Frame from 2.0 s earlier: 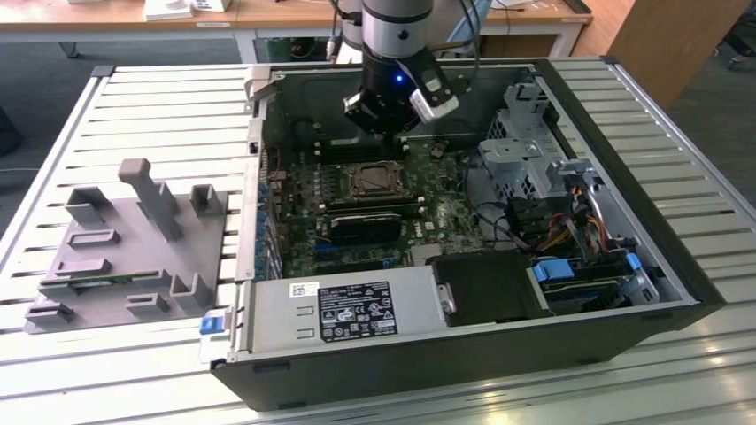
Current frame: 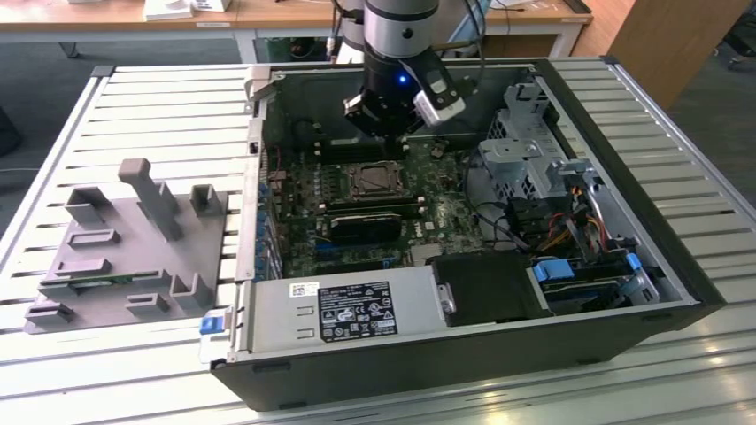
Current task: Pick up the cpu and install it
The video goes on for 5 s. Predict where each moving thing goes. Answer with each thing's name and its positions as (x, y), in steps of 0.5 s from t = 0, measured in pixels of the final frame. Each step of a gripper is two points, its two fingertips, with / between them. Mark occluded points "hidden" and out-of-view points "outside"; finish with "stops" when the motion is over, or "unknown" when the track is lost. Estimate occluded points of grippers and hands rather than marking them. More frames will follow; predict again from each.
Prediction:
gripper: (389, 161)/(389, 161) (388, 164)/(388, 164) (389, 167)/(389, 167) (390, 169)/(389, 169) (390, 170)/(389, 170) (390, 172)/(390, 172) (390, 175)/(389, 175) (388, 178)/(387, 178) (388, 183)/(387, 183) stops

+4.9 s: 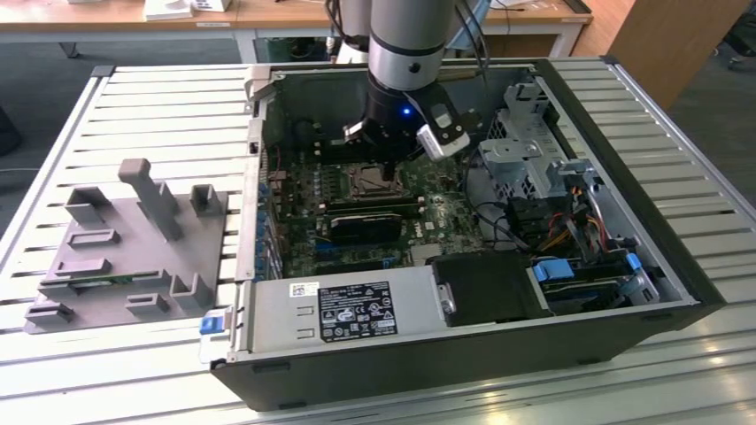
gripper: (388, 187)/(388, 187) (389, 190)/(388, 190) (385, 191)/(385, 191) (384, 193)/(384, 193) (380, 194)/(380, 194) (376, 195)/(376, 195) stops

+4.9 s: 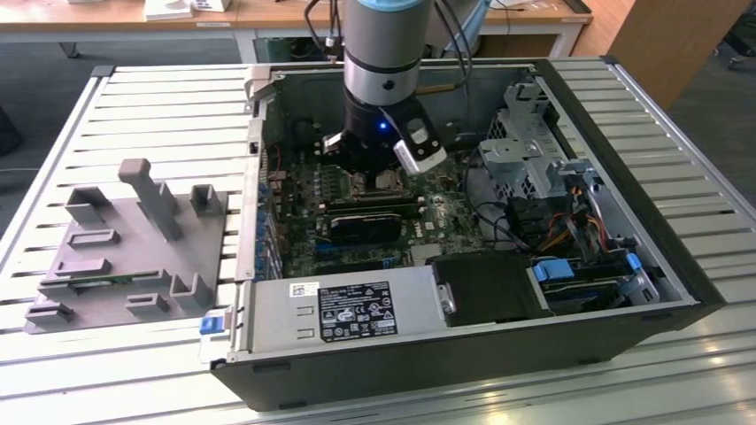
gripper: (371, 195)/(370, 195) (370, 196)/(369, 196) (369, 198)/(368, 198) (368, 201)/(367, 201) (368, 203)/(367, 203) (368, 203)/(367, 203) (367, 204)/(367, 204) (367, 205)/(366, 205) stops

